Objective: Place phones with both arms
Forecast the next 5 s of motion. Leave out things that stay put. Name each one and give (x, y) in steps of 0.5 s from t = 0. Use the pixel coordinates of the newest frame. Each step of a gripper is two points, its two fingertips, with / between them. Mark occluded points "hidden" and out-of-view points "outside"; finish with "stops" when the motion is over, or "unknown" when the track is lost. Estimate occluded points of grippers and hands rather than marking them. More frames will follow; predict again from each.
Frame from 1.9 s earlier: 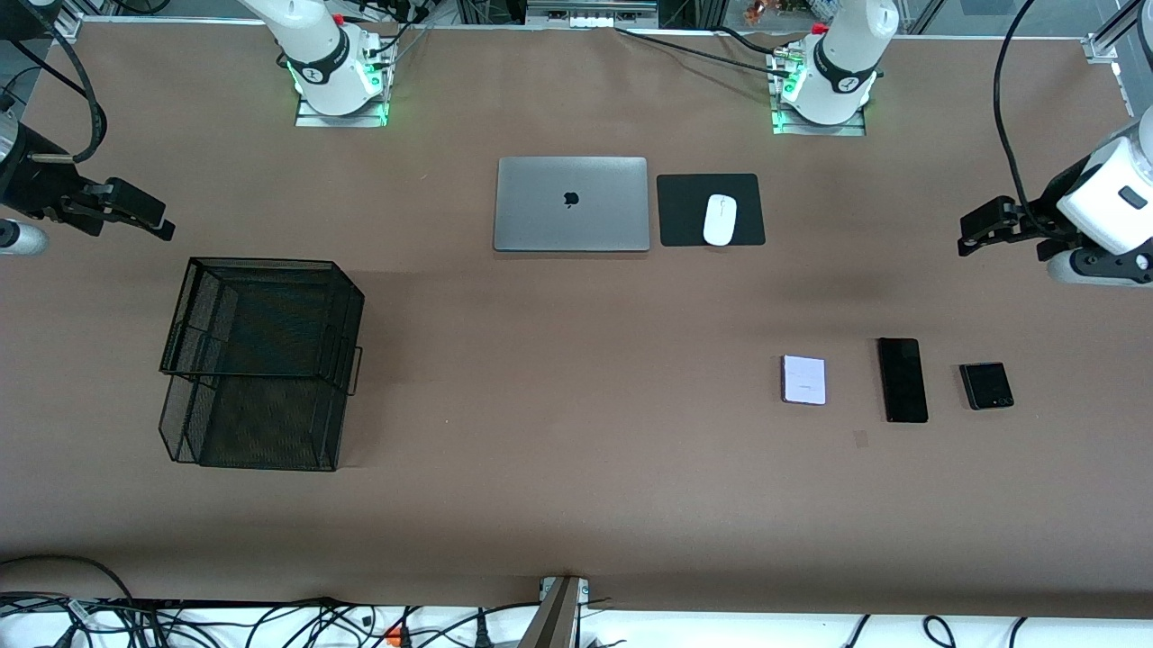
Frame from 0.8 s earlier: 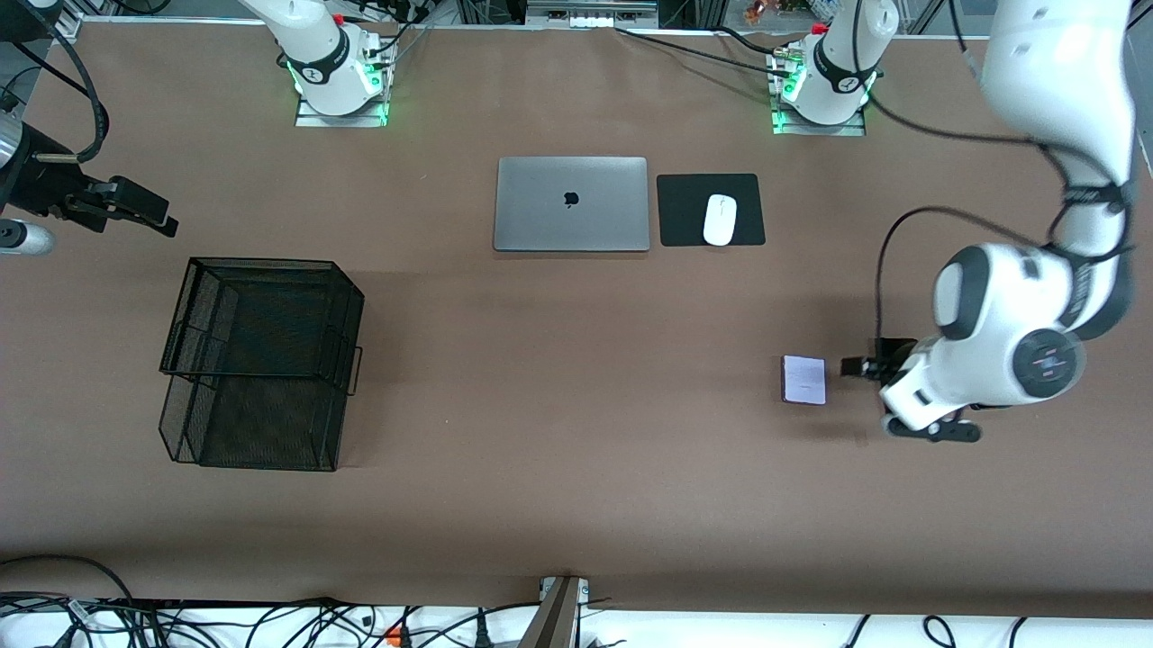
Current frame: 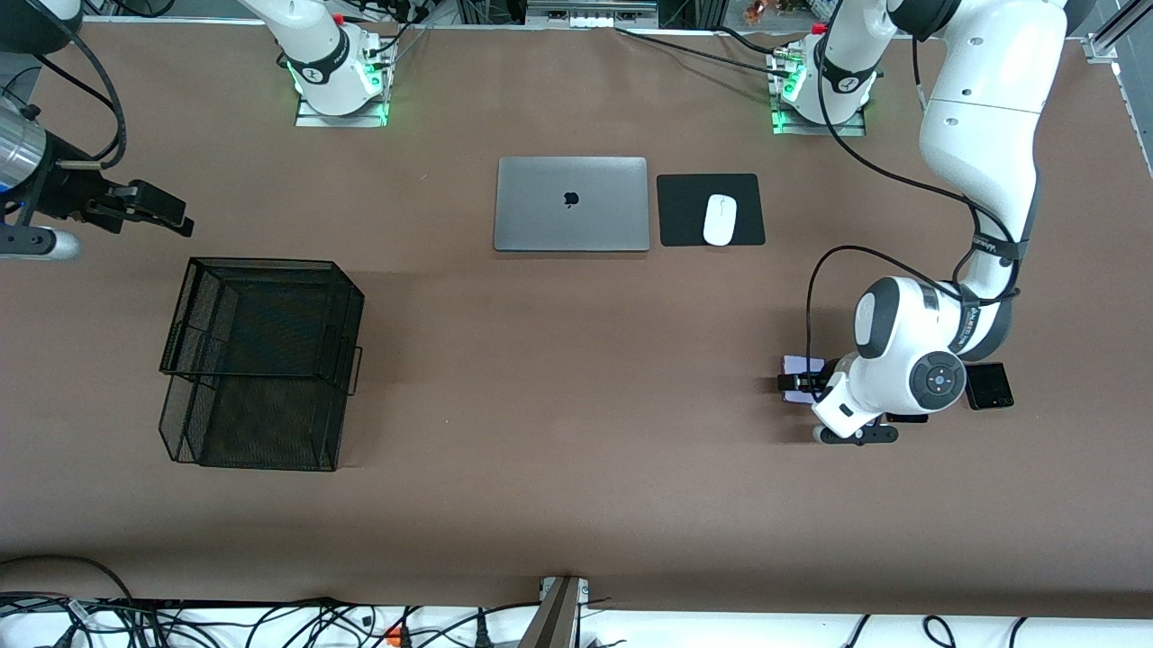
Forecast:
lilac folded phone: (804, 380) (804, 380) (800, 396) (728, 388) (661, 374) hidden hidden (571, 356) stops
robot's left gripper: (782, 383)/(828, 382) (775, 380)/(819, 380) (778, 385)/(817, 384) (710, 406)/(752, 399) (592, 368)/(634, 363) (546, 352)/(586, 349) (546, 358)/(592, 355) (620, 403)/(669, 390) (856, 400)/(912, 387) (910, 393)/(963, 388) (880, 369)/(928, 370)
robot's right gripper: (122, 228)/(187, 231) (130, 232)/(194, 236) (130, 233)/(195, 236) (131, 233)/(195, 237) (134, 235)/(199, 238) (148, 236)/(210, 238) (198, 250)/(259, 252) (257, 257)/(304, 276) (382, 290)/(436, 303) (453, 315)/(507, 324) (408, 356)/(457, 371)

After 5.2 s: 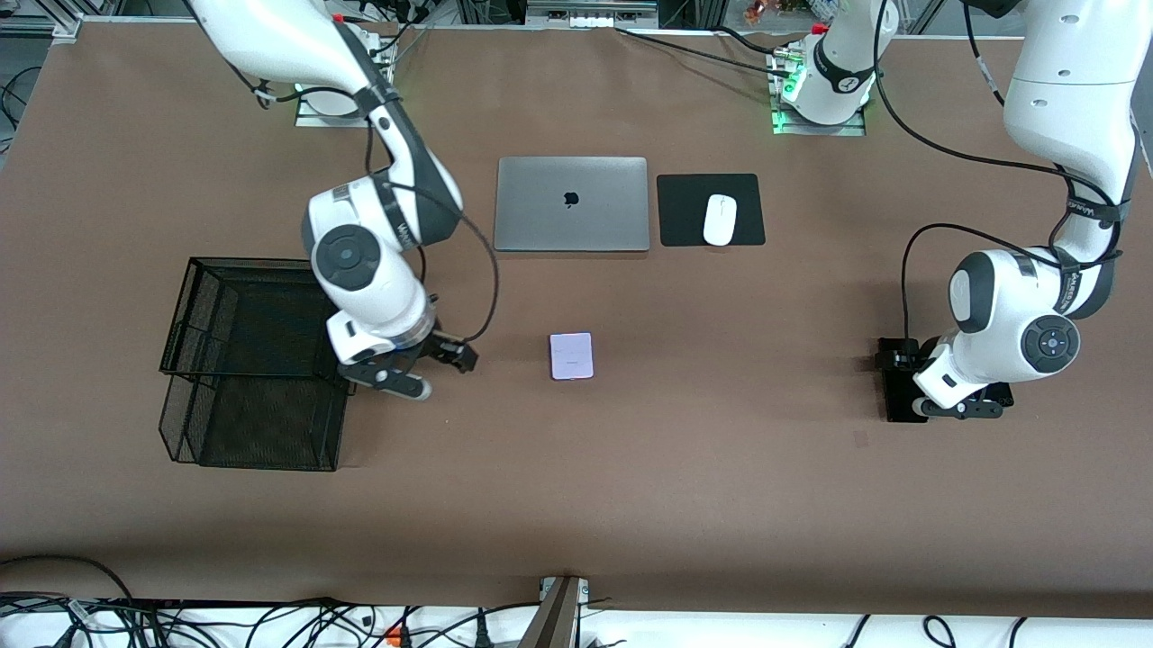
lilac folded phone: (571, 356) (571, 356) (571, 356) hidden hidden hidden hidden hidden hidden hidden (355, 373)
robot's right gripper: (413, 352)/(462, 367) (489, 346)/(540, 353) (520, 375)/(572, 375) (544, 385)/(592, 379) (549, 384)/(597, 378) (545, 383)/(592, 375) (547, 383)/(588, 376) (547, 384)/(586, 377) (521, 377)/(563, 370) (449, 394)/(494, 384) (328, 414)/(378, 398)

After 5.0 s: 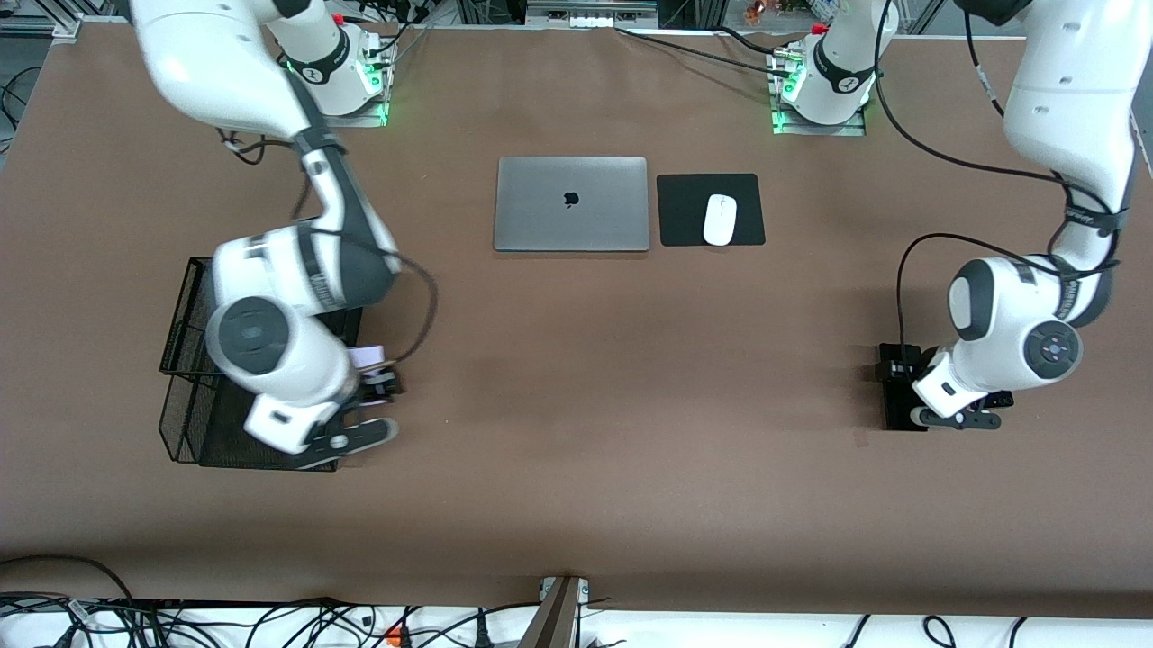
lilac folded phone: (364, 373) (260, 373) (178, 388) (197, 412) (225, 429) (241, 436) (254, 442) stops
long black smartphone: (903, 387) (834, 378) (648, 357) (553, 348) (548, 346) (543, 344) (538, 349) stops
robot's left gripper: (879, 376)/(917, 379) (809, 367)/(855, 365) (615, 346)/(659, 342) (522, 334)/(564, 333) (520, 335)/(559, 331) (515, 333)/(553, 331) (513, 341)/(552, 339) (509, 346)/(556, 343) (607, 394)/(660, 377) (810, 402)/(868, 389) (971, 365)/(1029, 355)
robot's right gripper: (336, 413)/(386, 398) (243, 413)/(291, 395) (160, 425)/(208, 408) (181, 447)/(228, 430) (208, 465)/(256, 449) (223, 475)/(270, 459) (227, 476)/(280, 461) (223, 470)/(275, 455) (195, 432)/(251, 417) (278, 397)/(331, 406) (391, 376)/(443, 392)

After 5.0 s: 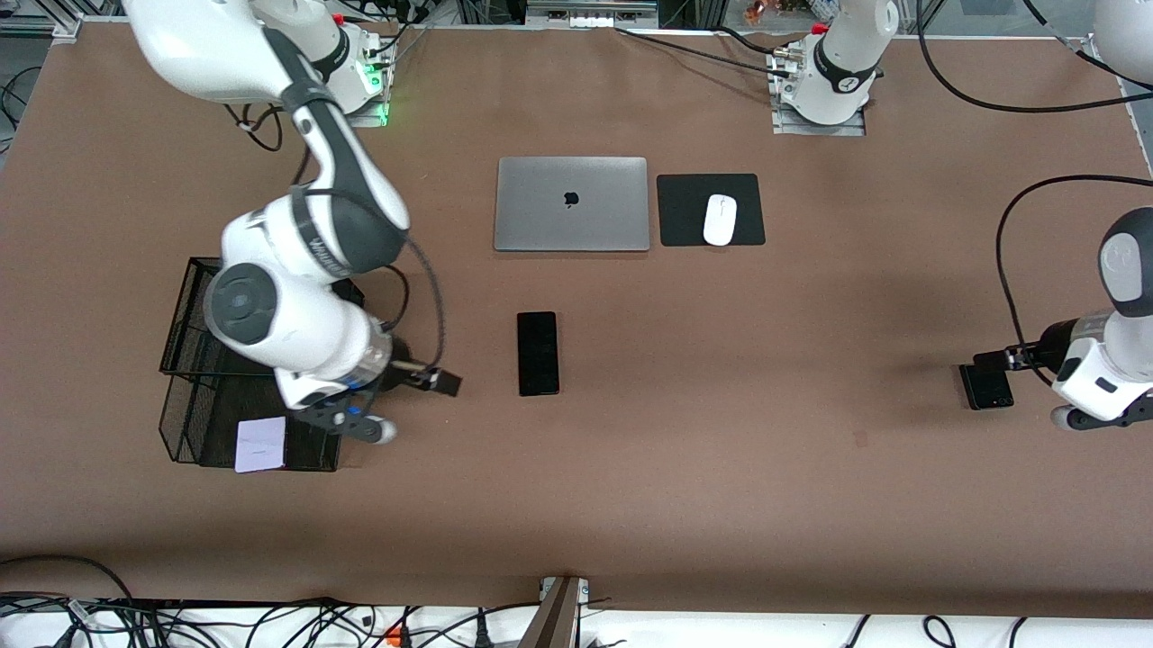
long black smartphone: (537, 353) (537, 353) (537, 353) (537, 353) (537, 353) (537, 353) (536, 355) (515, 360) (421, 370) (330, 359) (242, 331)
black folded phone: (985, 385) (985, 385) (985, 385) (985, 385) (985, 385) (987, 389) (987, 405) (985, 401) (915, 403) (794, 398) (630, 388)
robot's left gripper: (974, 363)/(1032, 353) (993, 362)/(1041, 352) (966, 374)/(1009, 363) (962, 381)/(1004, 372) (958, 384)/(1002, 377) (964, 389)/(1000, 383) (960, 400)/(1003, 399) (957, 397)/(1002, 395) (918, 400)/(963, 398) (759, 385)/(802, 374) (603, 387)/(644, 373)
robot's right gripper: (398, 375)/(450, 390) (482, 351)/(537, 353) (507, 359)/(557, 356) (521, 357)/(568, 352) (513, 361)/(560, 356) (512, 364)/(556, 359) (516, 366)/(554, 360) (479, 371)/(519, 367) (406, 384)/(451, 376) (310, 379)/(357, 370) (225, 342)/(273, 339)

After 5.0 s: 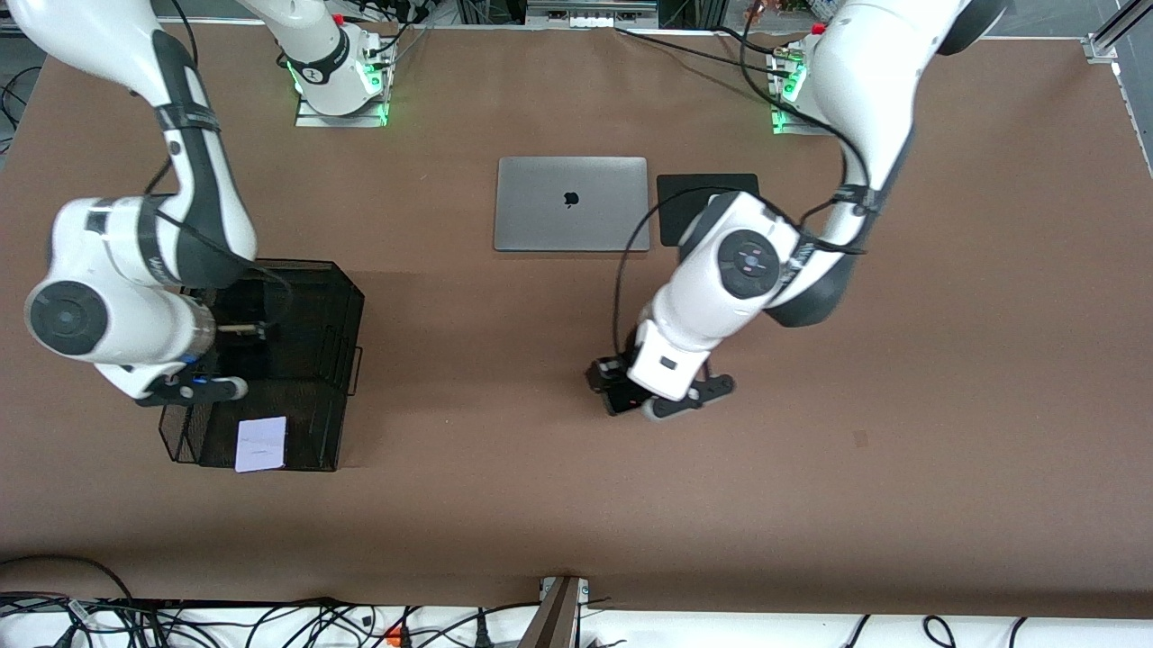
long black smartphone: (236, 329) (201, 308) (203, 307) (218, 317) (232, 324) stops
black folded phone: (620, 387) (544, 367) (528, 363) (525, 360) stops
robot's left gripper: (595, 385)/(636, 372) (516, 361)/(556, 355) (506, 364)/(545, 358) (503, 356)/(541, 352) (492, 353)/(530, 351) (490, 363)/(537, 361) (569, 414)/(622, 397) (802, 393)/(864, 373) (965, 334)/(1033, 328) (951, 328)/(1016, 324) (954, 328)/(1022, 327)
robot's right gripper: (219, 339)/(267, 336) (171, 310)/(218, 312) (177, 313)/(223, 314) (197, 323)/(240, 325) (212, 332)/(255, 333) (199, 337)/(252, 335) (188, 319)/(244, 320) (284, 314)/(336, 328) (393, 343)/(446, 350) (461, 366)/(510, 370) (487, 369)/(534, 369)

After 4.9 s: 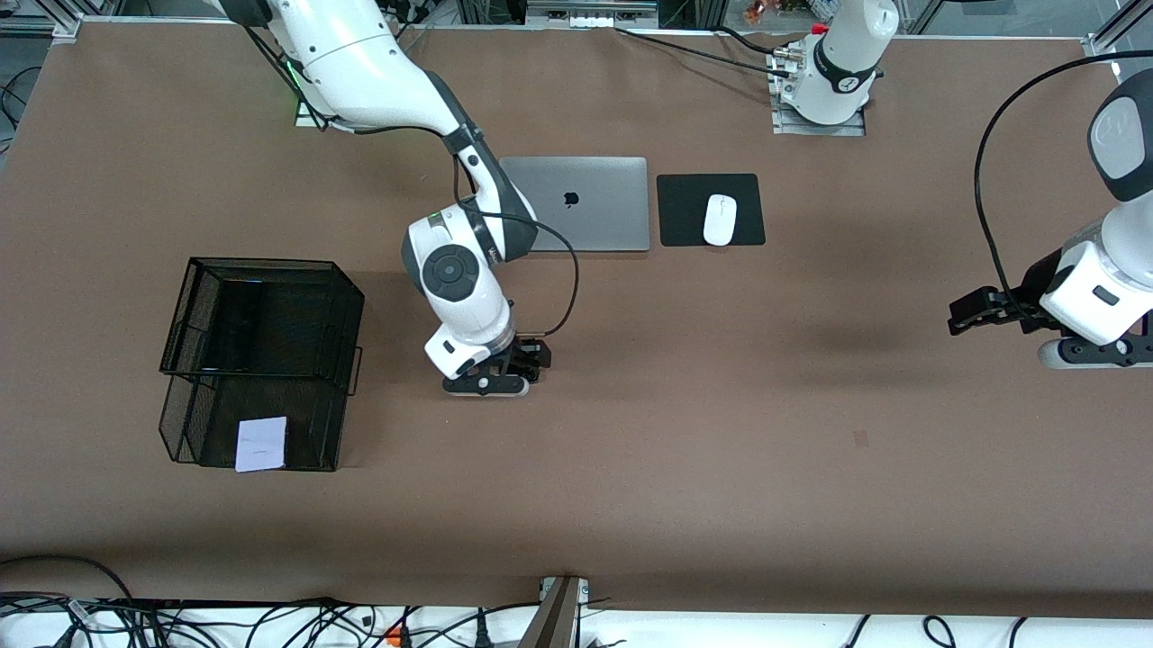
black folded phone: (517, 362) hidden hidden hidden hidden hidden hidden (386, 362) (317, 325) (279, 312) (277, 323)
robot's left gripper: (952, 328)/(1018, 326) (959, 327)/(1030, 328) (945, 323)/(1015, 326) (942, 325)/(1012, 327) (942, 325)/(1011, 327) (941, 325)/(1011, 327) (940, 325)/(1009, 327) (938, 325)/(1007, 327) (930, 322)/(999, 324) stops
robot's right gripper: (485, 369)/(533, 370) (499, 368)/(546, 365) (496, 373)/(542, 368) (493, 374)/(539, 368) (495, 375)/(536, 369) (489, 372)/(527, 365) (442, 379)/(485, 372) (361, 373)/(407, 367) (290, 338)/(336, 330) (256, 325)/(301, 318) (259, 336)/(303, 330)

